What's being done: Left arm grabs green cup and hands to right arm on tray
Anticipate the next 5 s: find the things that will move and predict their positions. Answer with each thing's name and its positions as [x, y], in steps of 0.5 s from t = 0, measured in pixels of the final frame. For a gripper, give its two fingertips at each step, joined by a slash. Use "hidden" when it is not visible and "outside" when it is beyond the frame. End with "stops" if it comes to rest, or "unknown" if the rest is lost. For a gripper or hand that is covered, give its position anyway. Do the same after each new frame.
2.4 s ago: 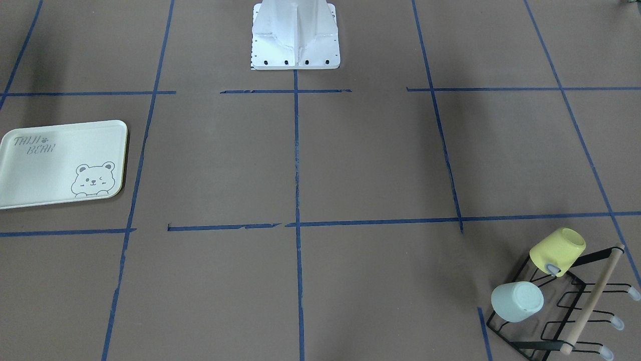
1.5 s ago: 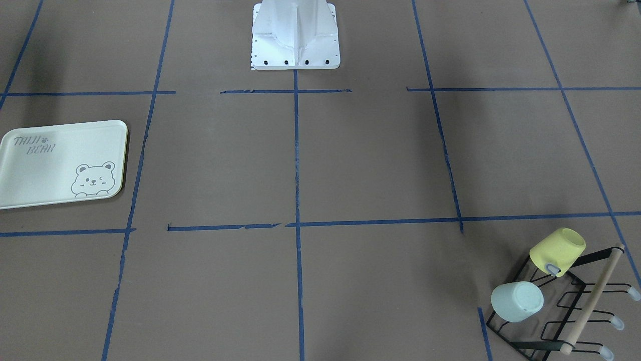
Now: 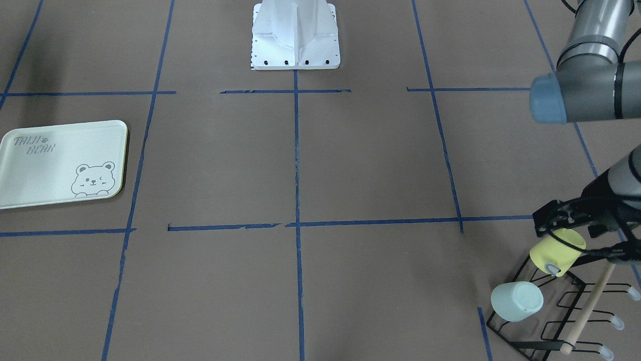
pale green cup: [517, 301] [517, 301] [517, 301] [517, 302] [511, 290] [493, 251] [475, 213] [390, 148] [321, 97] [303, 76] [285, 55]
robot's left gripper: [588, 234]/[539, 232] [572, 295]/[522, 294] [554, 301]/[508, 300] [545, 299]/[500, 298] [538, 302]/[506, 301] [573, 268]/[536, 268] [520, 212]/[485, 211] [399, 135]/[371, 133] [324, 94]/[301, 84] [298, 87]/[287, 74] [285, 64]/[282, 51]
robot's right gripper: outside outside outside outside outside outside outside [45, 113]/[12, 124] [139, 90]/[116, 104] [182, 42]/[167, 65] outside/[205, 32]

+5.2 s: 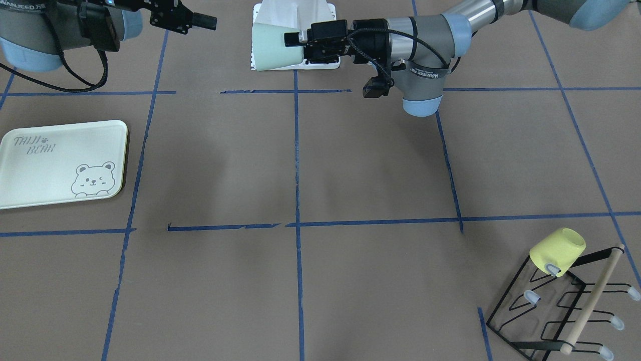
pale green cup: [277, 46] [274, 35] [270, 27] [264, 22] [263, 22] [262, 25] [238, 44] [202, 72] [130, 124] [58, 177] [34, 162]
robot's left gripper: [285, 53]/[283, 40] [284, 39]/[284, 27] [277, 35]/[278, 24] [270, 30]/[270, 19] [269, 29]/[269, 18] [272, 37]/[273, 23] [275, 43]/[277, 28] [289, 69]/[290, 56] [308, 122]/[300, 115] [347, 164]/[325, 163] [390, 175]/[361, 178]
robot's right gripper: outside/[216, 24] outside/[229, 36] outside/[240, 32] outside/[248, 28] [253, 8]/[254, 20] [254, 14]/[254, 15] [252, 15]/[252, 16] [196, 61]/[196, 61] [106, 138]/[106, 139] [59, 170]/[59, 170] [44, 156]/[42, 156]

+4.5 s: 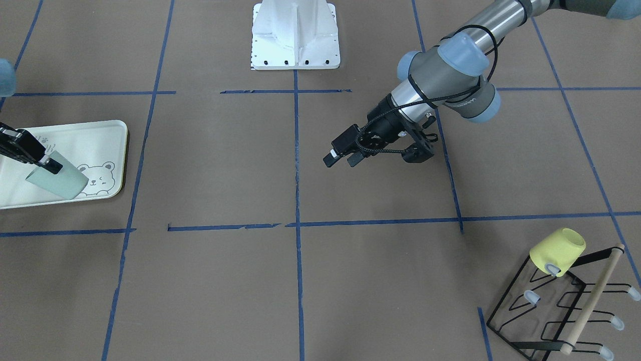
pale green cup: [57, 178] [34, 161] [37, 158] [44, 156] stops
robot's left gripper: [347, 164]/[326, 163] [390, 175]/[361, 178] [414, 171]/[382, 174] [415, 169]/[384, 171] [415, 167]/[383, 169] [416, 166]/[385, 168] [486, 169]/[452, 168] [623, 161]/[582, 151] outside outside outside
robot's right gripper: [59, 170]/[59, 170] [43, 156]/[42, 156] [39, 144]/[37, 144] [55, 146]/[54, 146] [61, 150]/[60, 150] [71, 148]/[49, 151] [27, 122]/outside outside outside outside outside

